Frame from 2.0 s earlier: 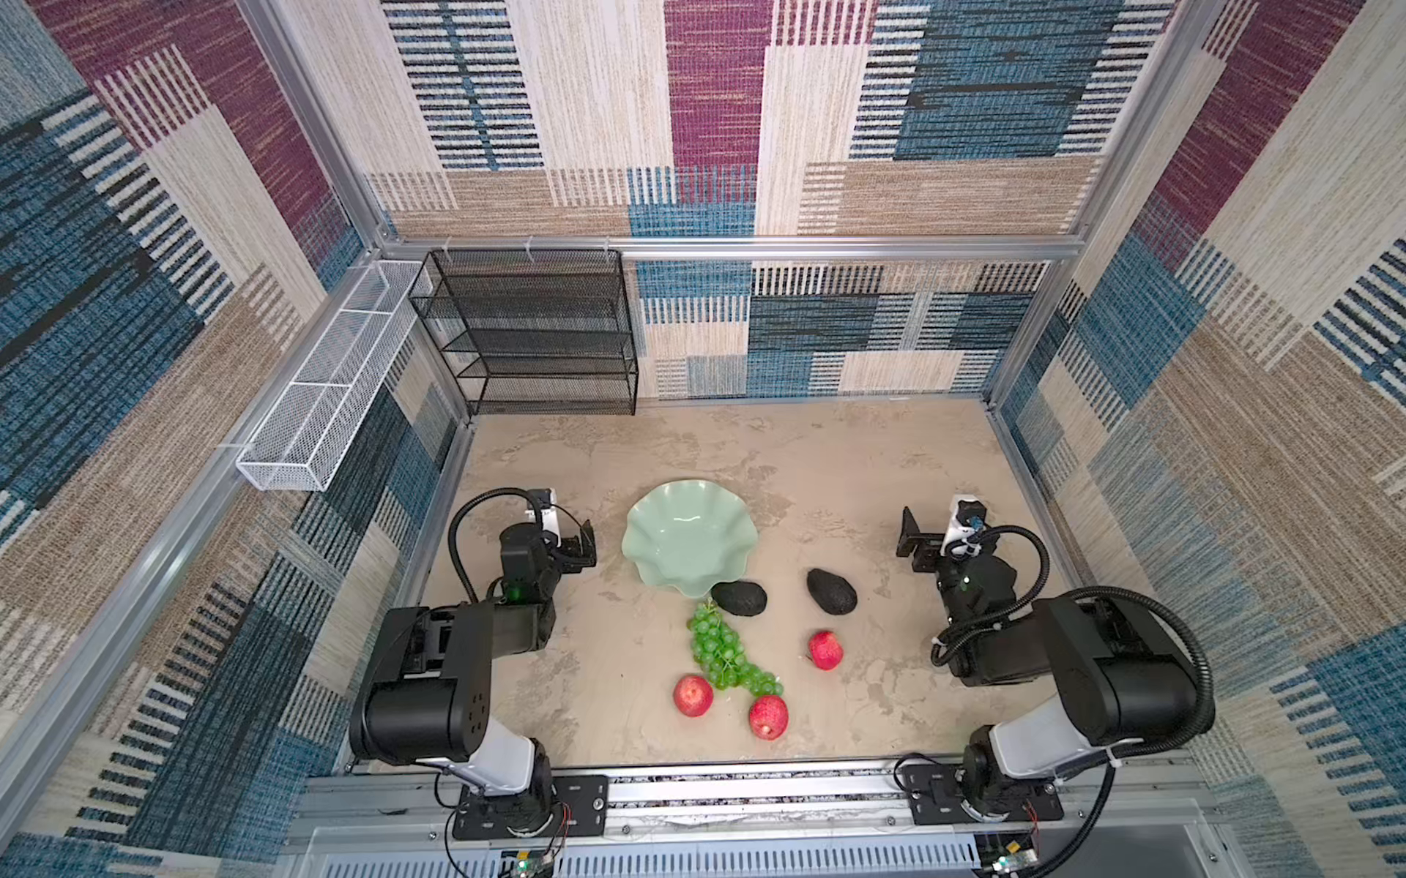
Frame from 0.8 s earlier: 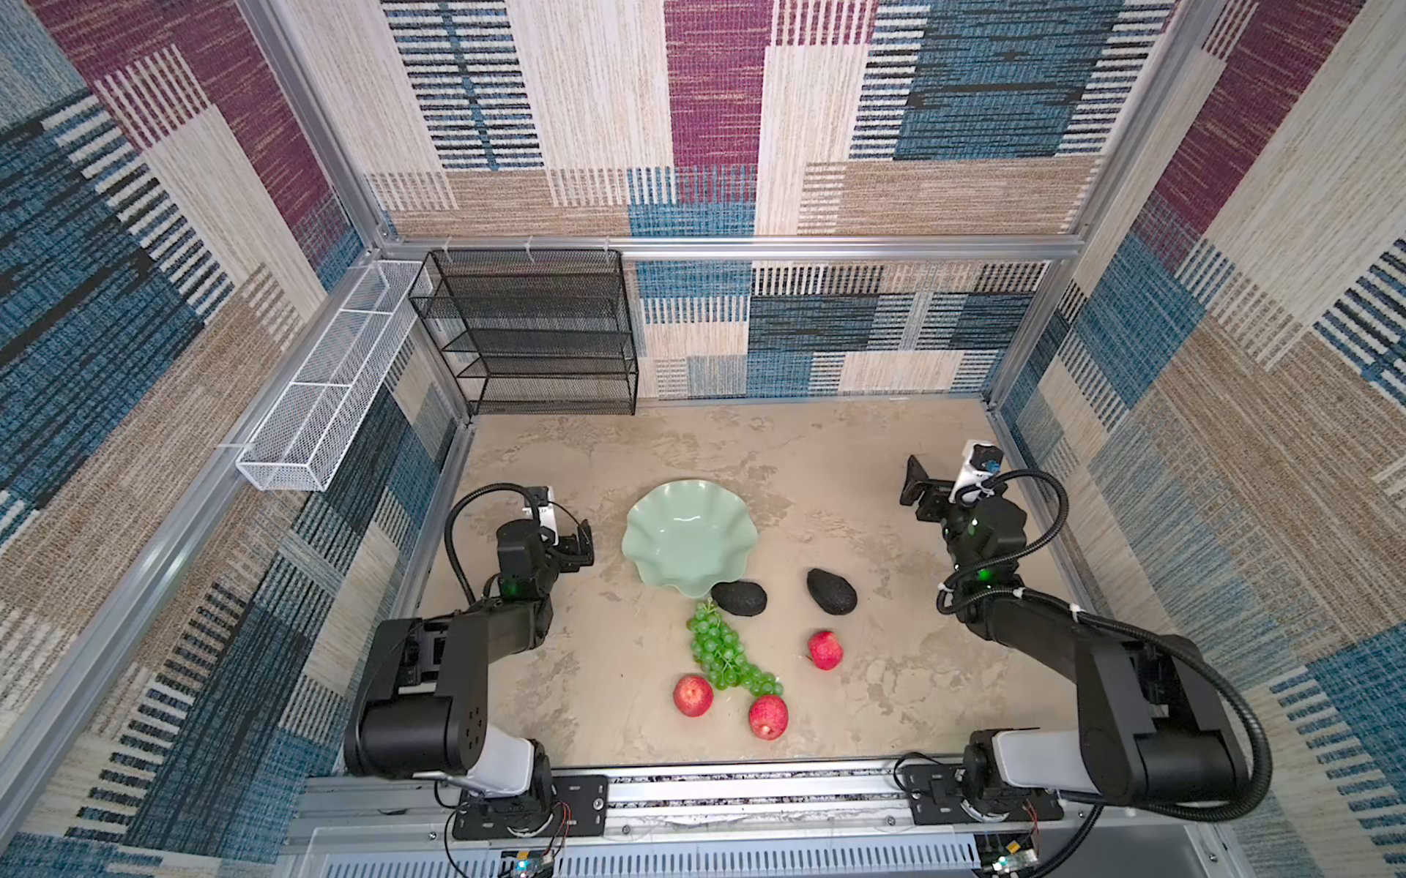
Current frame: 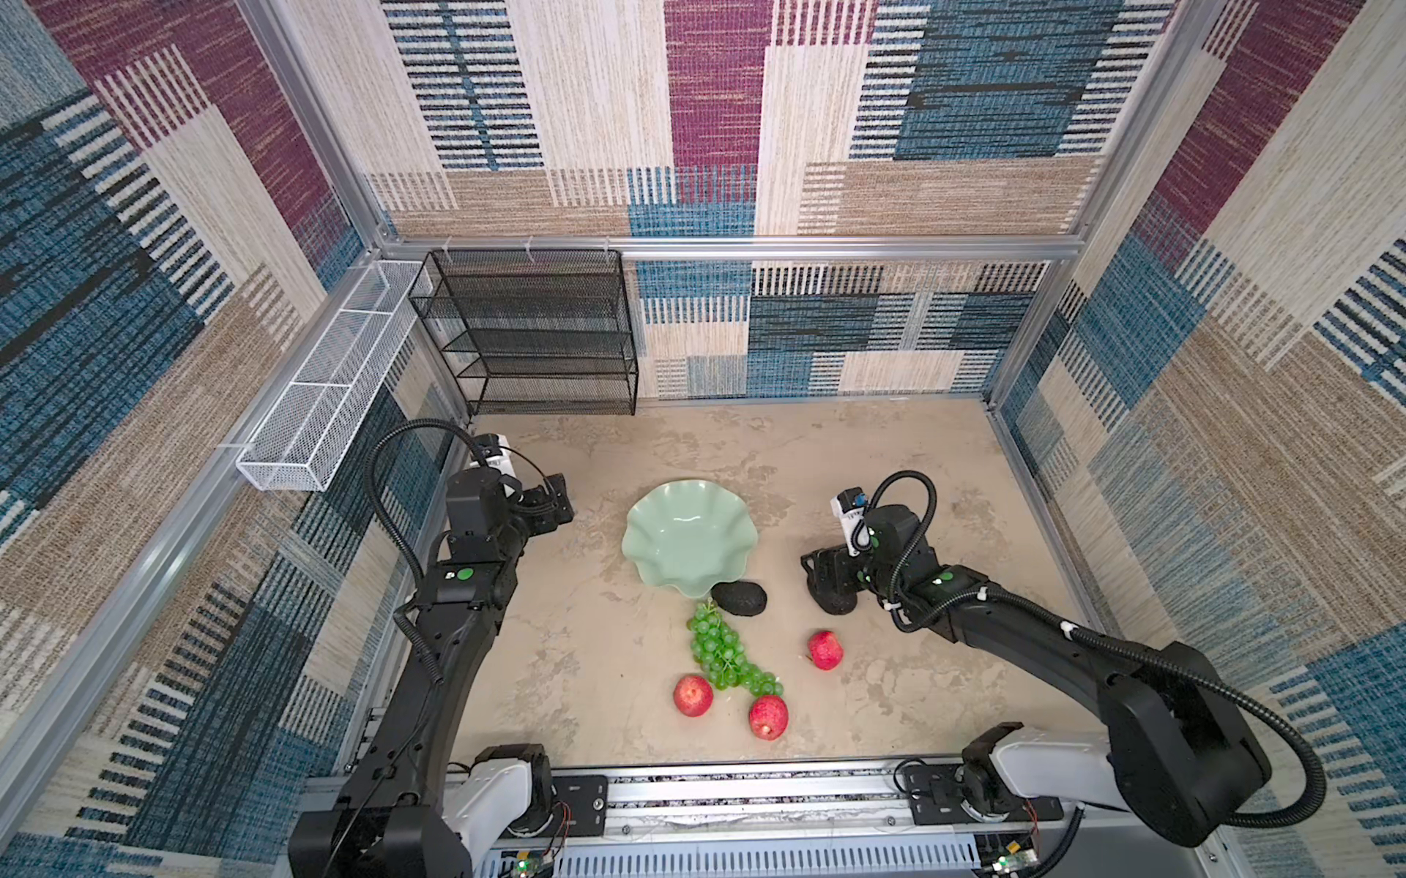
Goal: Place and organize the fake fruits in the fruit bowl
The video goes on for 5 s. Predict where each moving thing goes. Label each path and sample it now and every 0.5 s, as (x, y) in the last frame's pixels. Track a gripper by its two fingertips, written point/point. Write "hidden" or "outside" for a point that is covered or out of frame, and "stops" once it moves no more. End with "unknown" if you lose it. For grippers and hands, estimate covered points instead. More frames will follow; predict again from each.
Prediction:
dark avocado: (830, 590) (828, 590) (817, 522) (731, 505) (702, 529) stops
robot's left gripper: (505, 492)/(561, 478) (503, 492)/(561, 478) (499, 494)/(557, 479) (491, 498)/(550, 482) (490, 503)/(549, 486) (570, 574)/(620, 564) (643, 671)/(696, 677) (663, 689)/(716, 698) (665, 685)/(697, 691) (653, 567)/(684, 570) (665, 550)/(693, 553)
robot's right gripper: (803, 560)/(846, 549) (805, 583)/(835, 577) (799, 510)/(823, 506) (686, 501)/(708, 492) (678, 529)/(700, 520) (694, 490)/(743, 476) (760, 482)/(811, 477) (769, 486)/(819, 483) (770, 487)/(821, 484) stops

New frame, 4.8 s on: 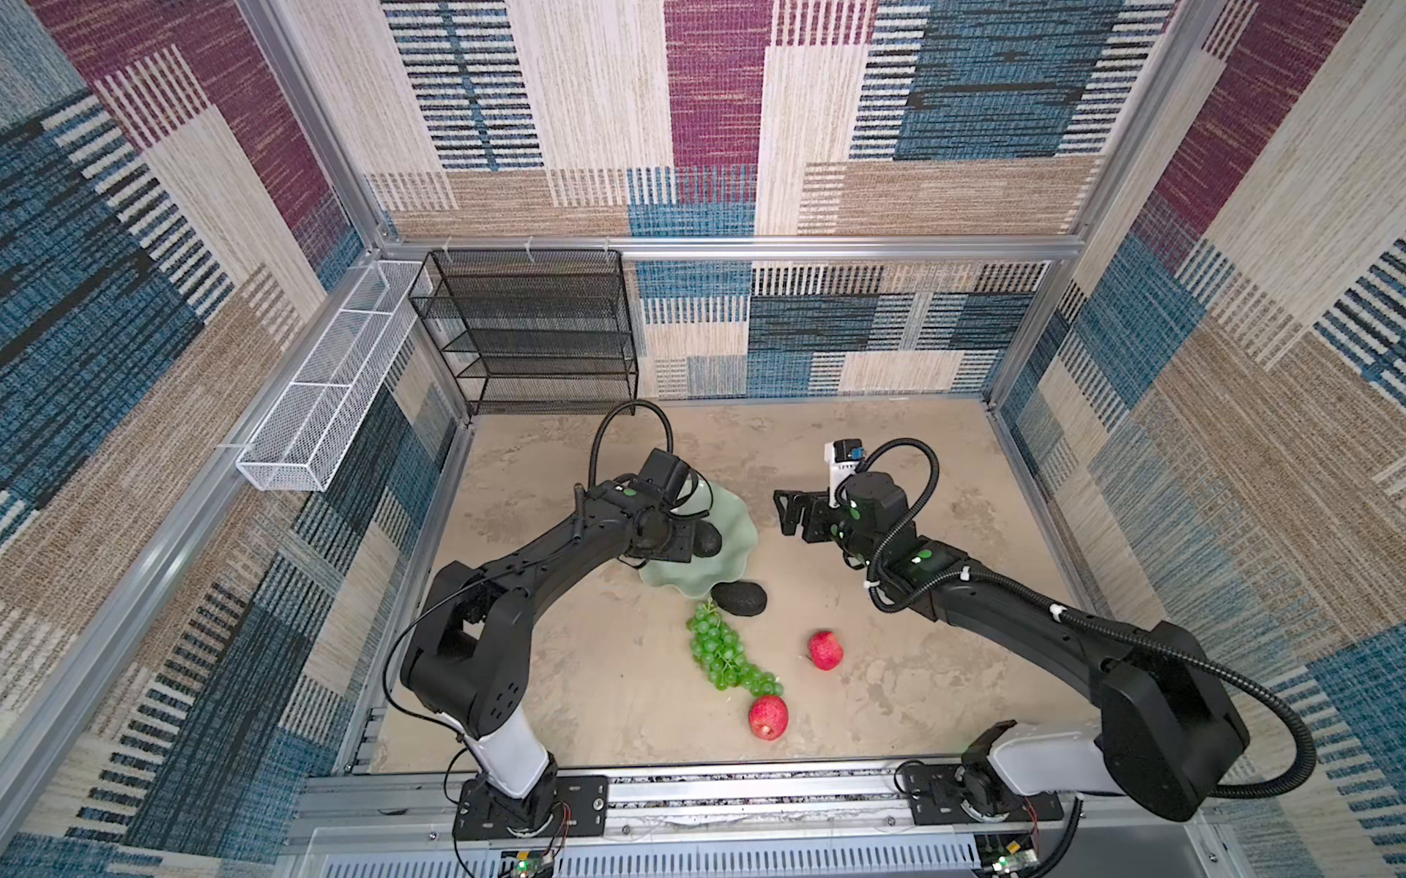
small red apple: (824, 650) (824, 650) (824, 650) hidden hidden (743, 560) hidden hidden (707, 562) stops
robot's left gripper: (661, 546)/(690, 549) (665, 555)/(695, 559) (657, 528)/(701, 534) (596, 477)/(653, 479) (573, 495)/(630, 494) (565, 501)/(621, 496) (556, 534)/(610, 524) (561, 555)/(614, 543) (689, 637)/(736, 649) (737, 698)/(787, 722) (759, 709)/(790, 724)
robot's right gripper: (777, 494)/(827, 491) (779, 495)/(829, 493) (787, 549)/(836, 546) (800, 628)/(844, 629) (811, 640)/(840, 642) (771, 572)/(795, 573) (702, 537)/(725, 533) (699, 534)/(735, 527) (797, 525)/(849, 529) (826, 543)/(874, 548) (846, 559)/(894, 565)

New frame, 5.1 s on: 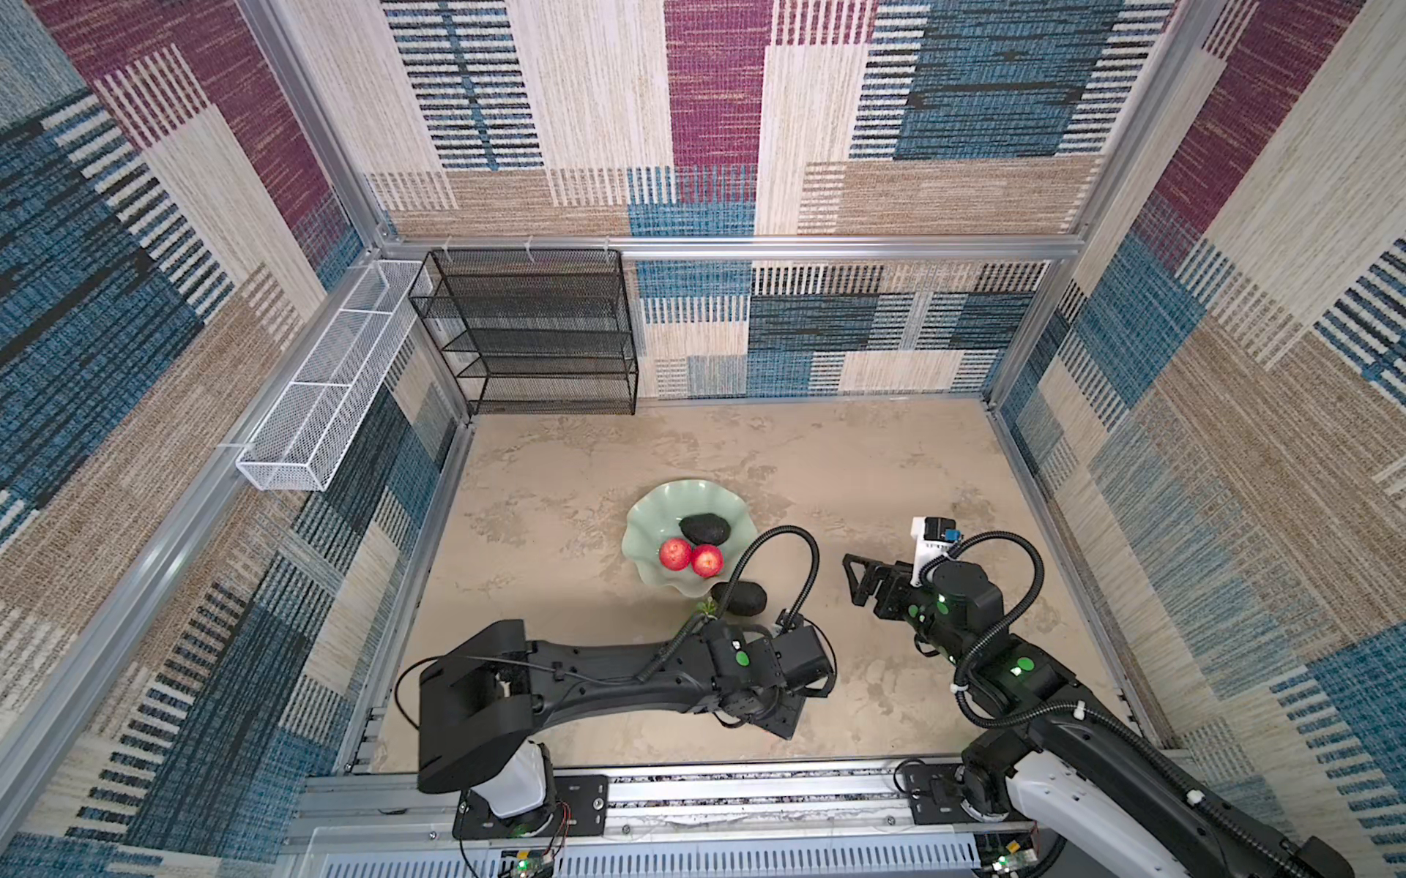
dark avocado: (738, 597) (738, 597) (738, 597) (738, 597) (738, 597) (741, 597) (745, 606) (755, 589) (742, 536) (709, 495) (697, 497)
robot's left gripper: (761, 700)/(793, 715) (661, 545)/(693, 545) (651, 514)/(680, 510) (652, 509)/(689, 502) (636, 477)/(679, 468) (571, 497)/(619, 483) (557, 514)/(604, 497) (553, 522)/(600, 505) (545, 528)/(591, 509) (539, 545)/(585, 525) (542, 552)/(588, 533)
robot's right gripper: (845, 559)/(894, 566) (827, 544)/(876, 547) (793, 565)/(837, 561) (759, 603)/(798, 584) (745, 607)/(780, 580) (733, 611)/(762, 584) (739, 615)/(757, 597) (764, 632)/(785, 615) (727, 543)/(750, 525) (704, 503)/(720, 482) (697, 510)/(716, 482)

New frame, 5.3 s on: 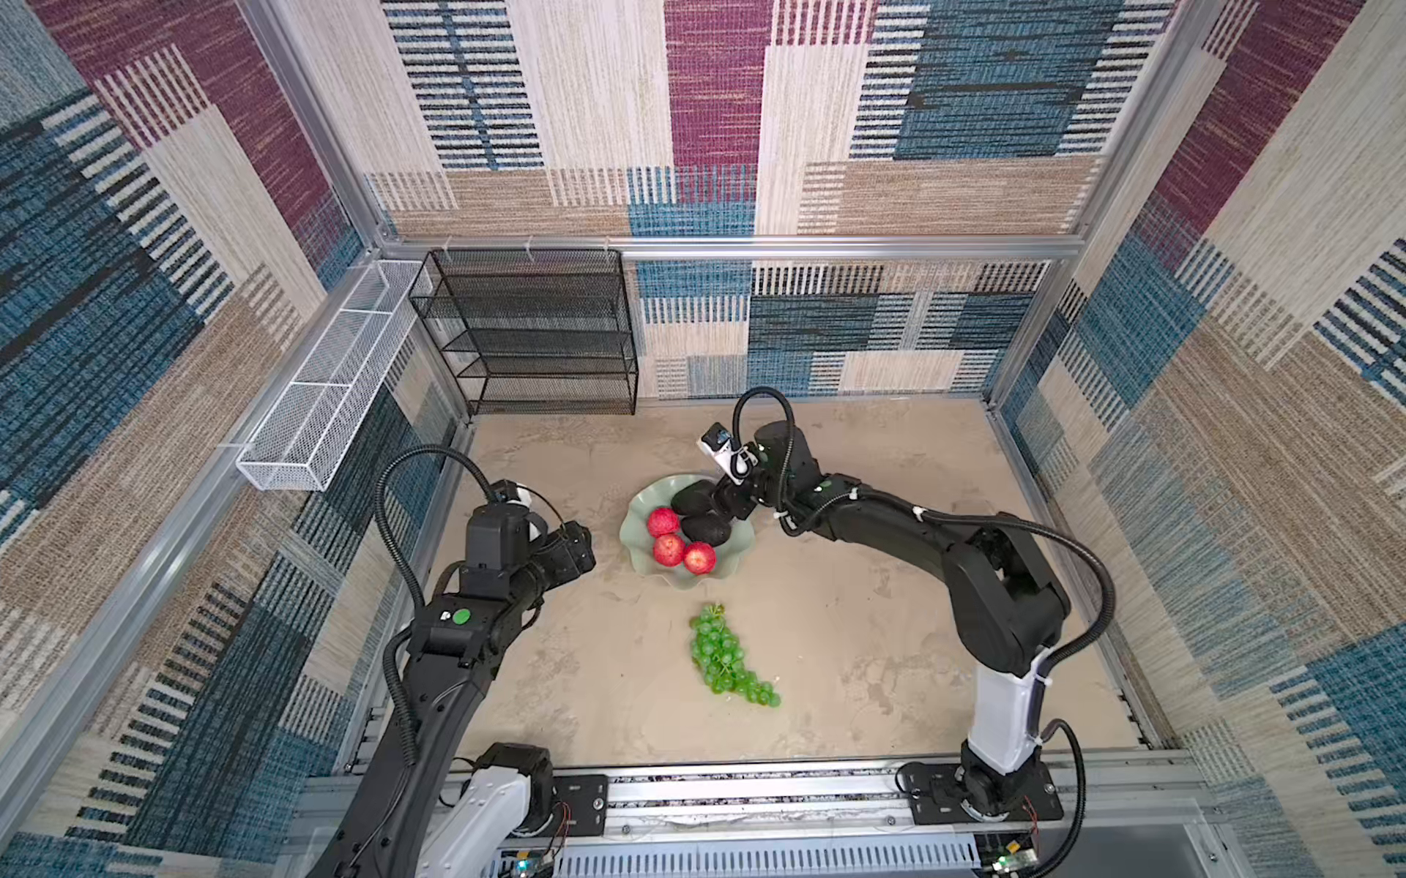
green grape bunch: (727, 656) (727, 656) (725, 656) (723, 656) (735, 632) (738, 585) (718, 530) (704, 527) (697, 529) stops
robot's left gripper: (541, 552)/(587, 533) (539, 551)/(586, 533) (536, 551)/(583, 533) (534, 552)/(582, 534) (533, 551)/(580, 533) (532, 551)/(579, 533) (529, 554)/(577, 535) (527, 549)/(575, 529) (514, 541)/(566, 520) (496, 556)/(553, 540) (514, 542)/(567, 532)
robot's right gripper: (698, 494)/(724, 461) (710, 632)/(746, 596) (696, 646)/(737, 619) (699, 633)/(715, 623) (733, 635)/(744, 628) (730, 579)/(742, 573) (702, 507)/(714, 501) (678, 499)/(706, 485) (746, 472)/(793, 453) (884, 500)/(943, 503) (905, 521)/(963, 523)

